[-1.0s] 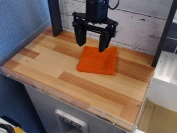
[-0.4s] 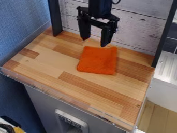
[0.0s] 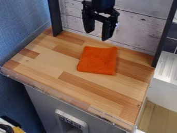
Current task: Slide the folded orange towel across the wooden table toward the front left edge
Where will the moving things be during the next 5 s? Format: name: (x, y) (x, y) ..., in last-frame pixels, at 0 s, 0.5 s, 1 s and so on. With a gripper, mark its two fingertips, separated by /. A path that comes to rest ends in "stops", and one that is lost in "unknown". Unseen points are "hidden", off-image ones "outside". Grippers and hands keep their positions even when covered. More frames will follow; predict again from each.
folded orange towel: (98, 60) (98, 60) (98, 60) (98, 60) (98, 60) (86, 65) (73, 71) (68, 73) stops
black robot gripper: (89, 32)/(104, 41) (95, 32)/(104, 38) (99, 46)/(101, 47) (101, 59)/(103, 60) (101, 64)/(103, 65) (89, 68)/(92, 69) (76, 73)/(79, 74) (83, 70)/(89, 72) (102, 61)/(114, 64) (121, 52)/(139, 57) (133, 47)/(154, 52)

